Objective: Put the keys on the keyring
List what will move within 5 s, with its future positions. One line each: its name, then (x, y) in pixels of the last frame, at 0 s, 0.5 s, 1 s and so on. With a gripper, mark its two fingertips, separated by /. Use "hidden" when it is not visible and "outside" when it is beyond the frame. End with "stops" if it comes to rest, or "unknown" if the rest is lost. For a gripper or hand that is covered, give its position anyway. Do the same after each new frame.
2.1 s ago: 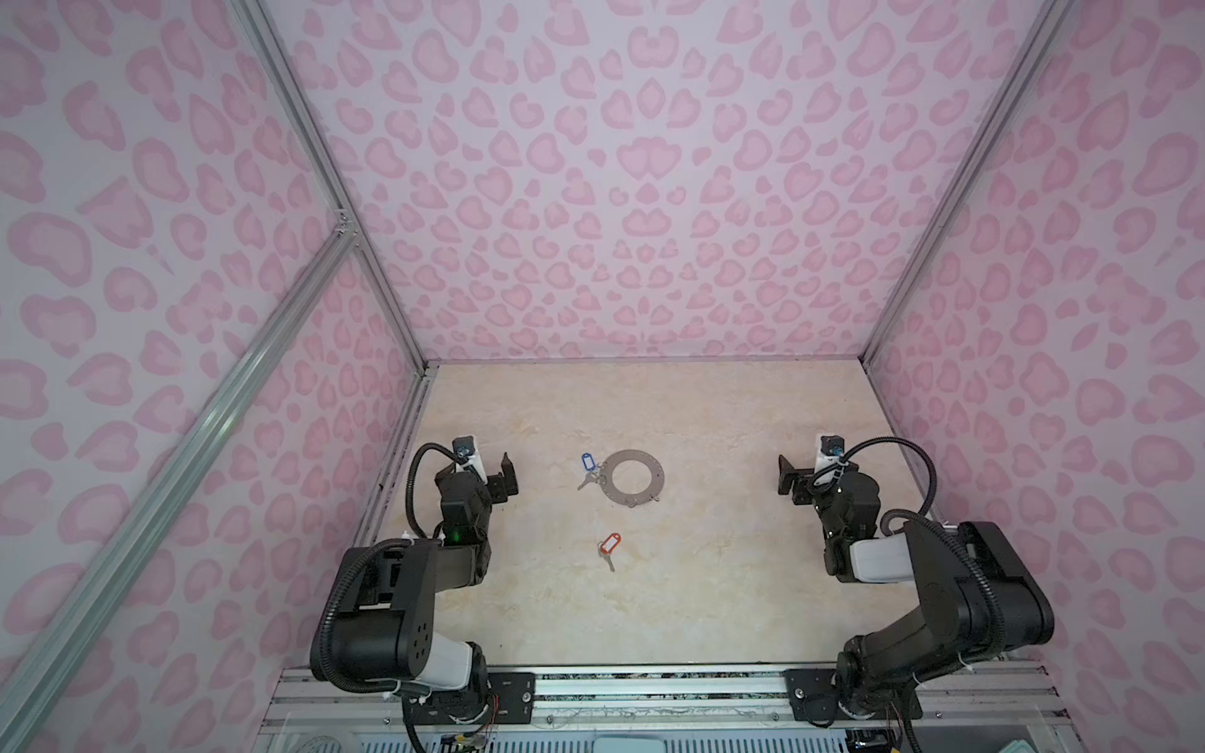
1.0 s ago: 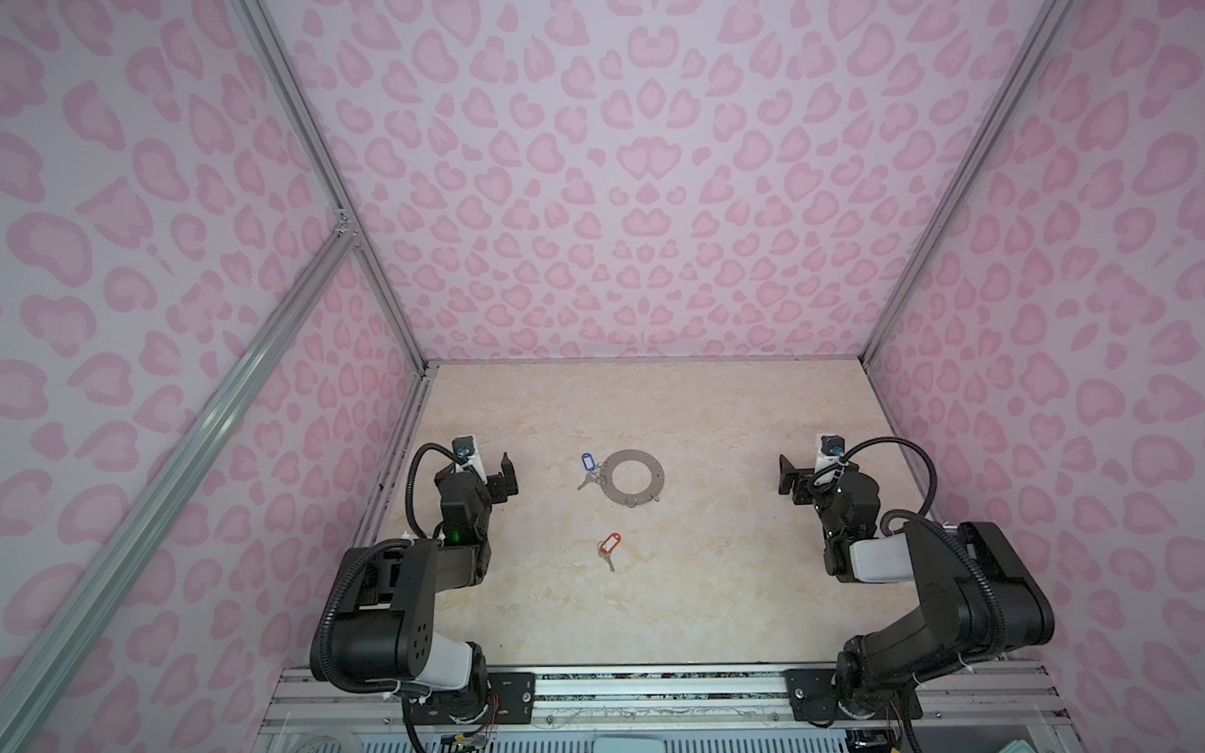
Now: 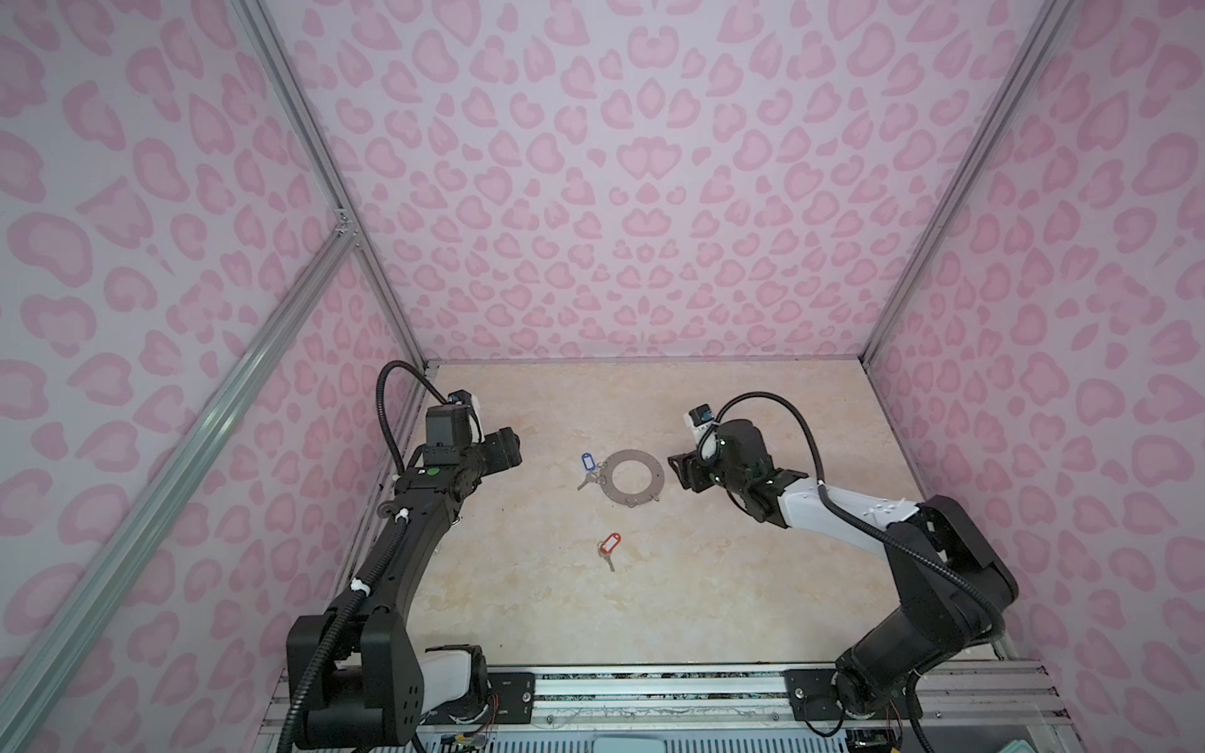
grey metal keyring disc: (631, 476) (631, 476) (634, 479) (639, 483) (649, 490) (666, 502) (666, 503) (666, 503) (666, 502) (663, 501) (653, 504)
robot's left gripper: (480, 451)/(516, 440) (492, 481)/(527, 471) (498, 490)/(532, 480) (515, 483)/(548, 475) (526, 482)/(559, 476) (537, 483)/(569, 480) (535, 478)/(567, 475) (533, 479)/(566, 475) (533, 479)/(565, 476) (534, 479)/(565, 476) (535, 468)/(566, 472)
robot's right gripper: (671, 459)/(696, 448) (623, 481)/(643, 469) (621, 489)/(640, 477) (622, 494)/(640, 481) (649, 510)/(667, 498) (657, 509)/(672, 494) (628, 503)/(634, 489) (631, 504)/(636, 490) (633, 499)/(636, 491) (636, 492)/(636, 492) (646, 489)/(646, 488)

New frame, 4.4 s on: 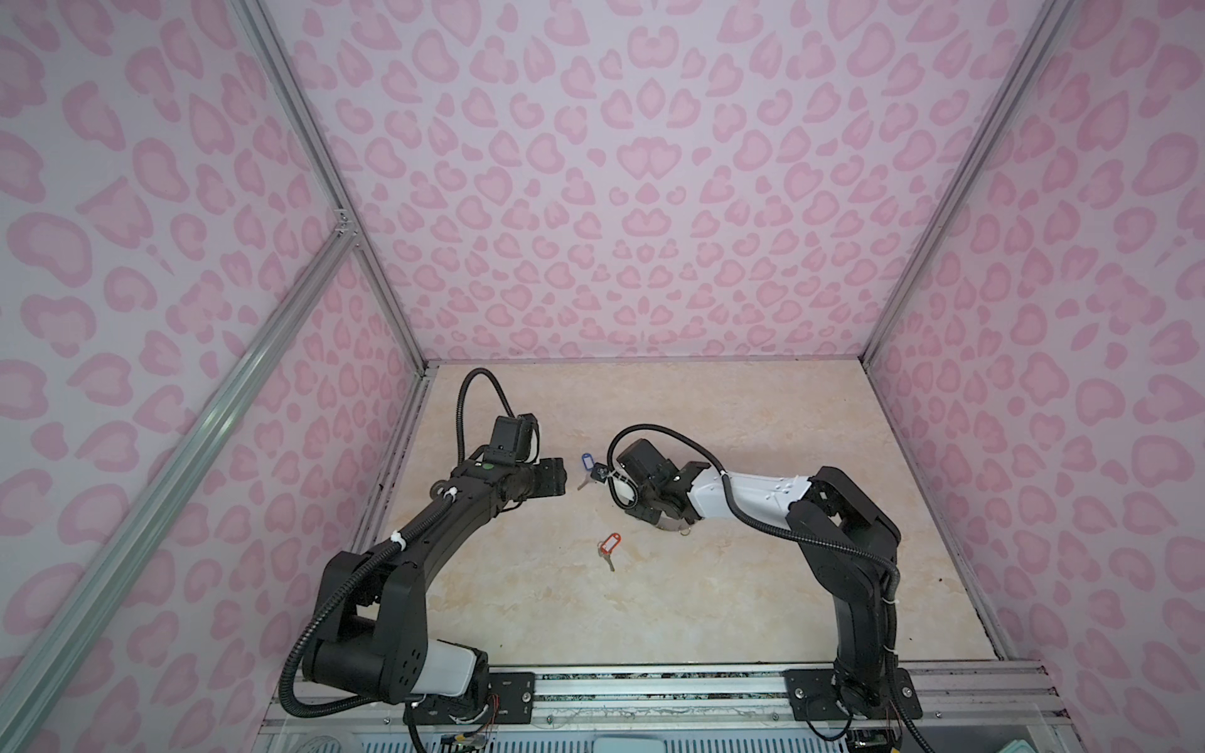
grey metal keyring disc: (665, 501) (655, 503) (644, 506) (636, 508) (633, 509) (631, 510) (634, 508) (636, 498) (643, 504) stops
robot's left gripper: (533, 479)/(565, 476) (535, 474)/(566, 474) (555, 455)/(580, 467) (589, 468)/(605, 487) (610, 480)/(620, 502) (618, 484)/(625, 500) (628, 496)/(631, 501) (634, 488)/(635, 489) (642, 487)/(642, 487) stops
robot's right gripper: (636, 492)/(636, 492) (642, 491)/(642, 490) (641, 484)/(641, 484) (640, 500)/(640, 499) (635, 492)/(635, 492) (632, 495)/(632, 494) (633, 497)/(633, 496) (647, 494)/(649, 478) (659, 486)/(661, 476) stops

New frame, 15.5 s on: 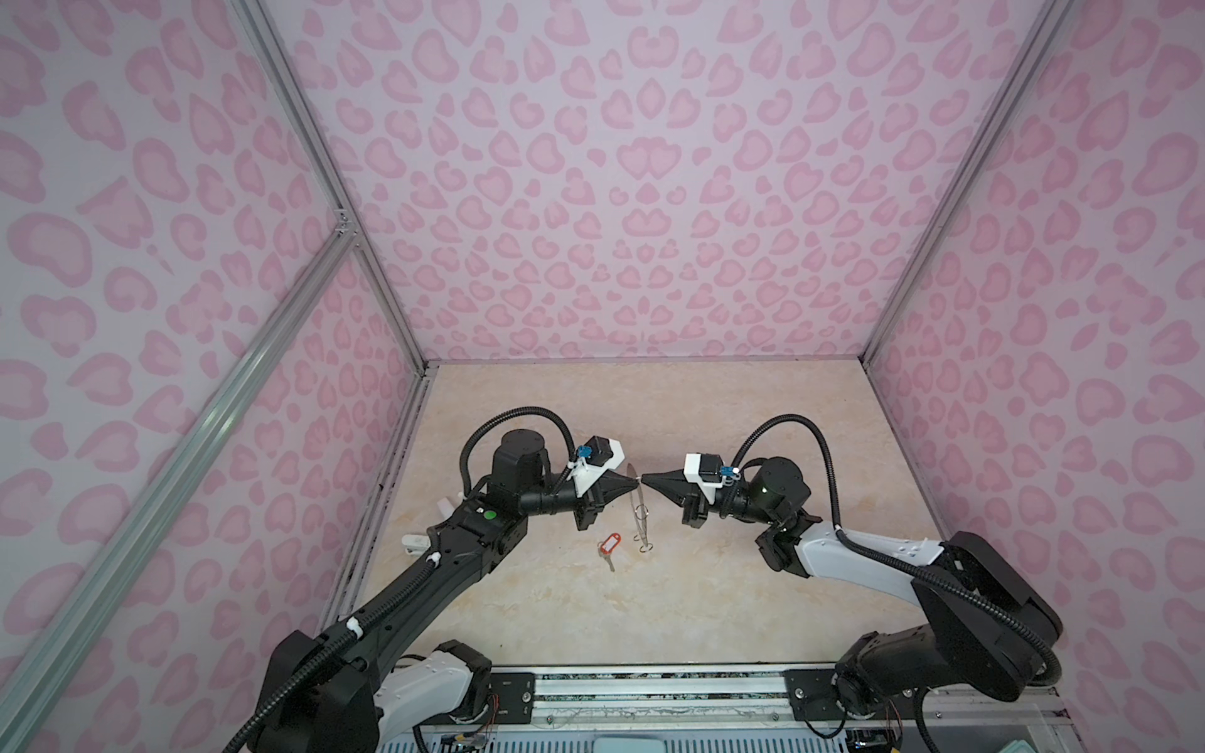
grey metal keyring disc: (638, 501) (638, 499) (640, 504) (643, 500) (639, 501) (636, 506) (629, 500) (593, 490) (558, 482) stops
robot's left gripper: (637, 485)/(638, 485) (637, 481)/(638, 482) (638, 489)/(638, 489) (636, 488)/(638, 497) (633, 482)/(636, 492) (641, 484)/(642, 488) (632, 479)/(633, 480) (583, 456)/(584, 456) (554, 455)/(554, 455) stops
robot's right gripper: (642, 479)/(642, 478) (648, 481)/(651, 467) (647, 486)/(649, 478) (647, 484)/(647, 484) (646, 482)/(646, 482) (644, 483)/(644, 483) (653, 484)/(658, 466) (633, 535)/(637, 521) (608, 543)/(612, 532) (602, 549)/(607, 539) (601, 548)/(604, 541)

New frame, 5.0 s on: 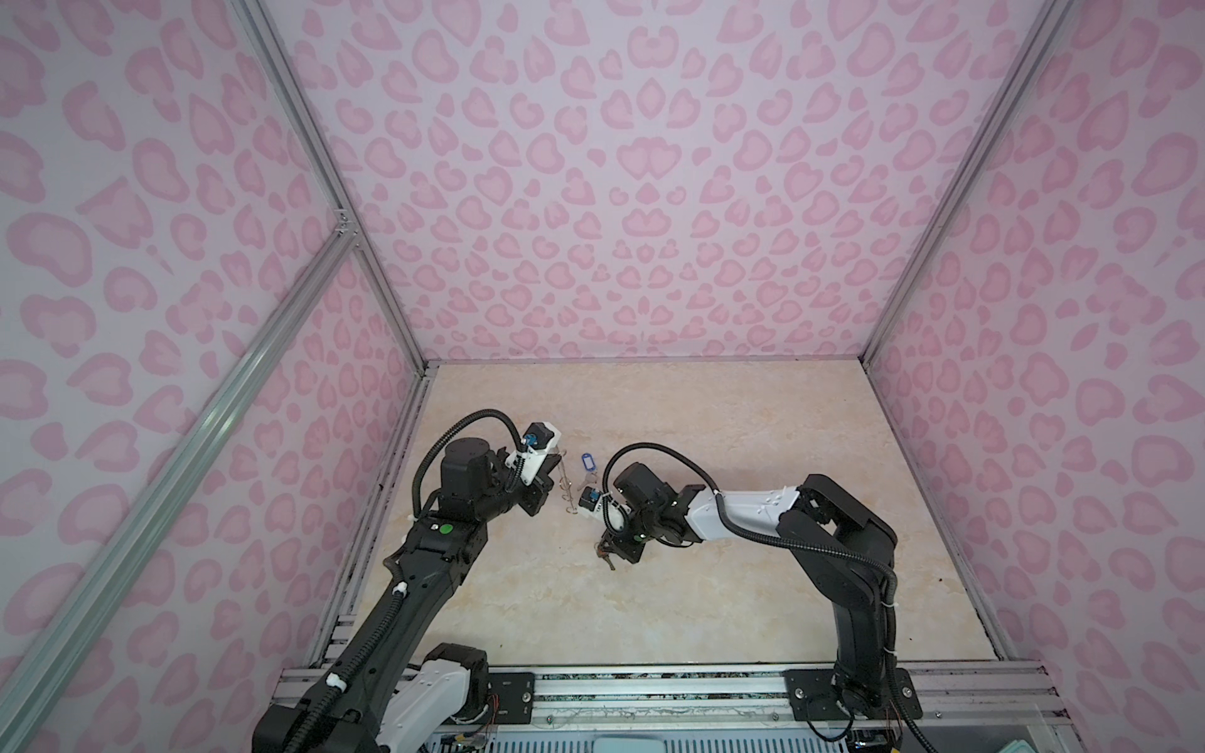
grey metal keyring disc: (563, 480) (563, 481) (563, 482) (566, 483) (567, 484) (573, 487) (603, 499) (621, 499) (628, 499) stops
key with red tag: (608, 550) (606, 551) (604, 553) (606, 553) (606, 553) (615, 541) (635, 510) (638, 496) (638, 490) stops
robot's left gripper: (558, 457)/(559, 458) (559, 458)/(559, 459) (558, 459)/(559, 460) (558, 460)/(559, 460) (558, 461)/(559, 461) (563, 463)/(563, 463) (596, 477)/(596, 477) (617, 477)/(617, 478) (628, 482)/(628, 482) stops
robot's right gripper: (601, 549)/(604, 541) (598, 553)/(601, 544) (597, 551)/(598, 550) (600, 555)/(600, 555) (602, 555)/(602, 555) (613, 538)/(613, 538) (637, 499)/(637, 499) (644, 487)/(644, 486) (643, 480)/(643, 480) stops

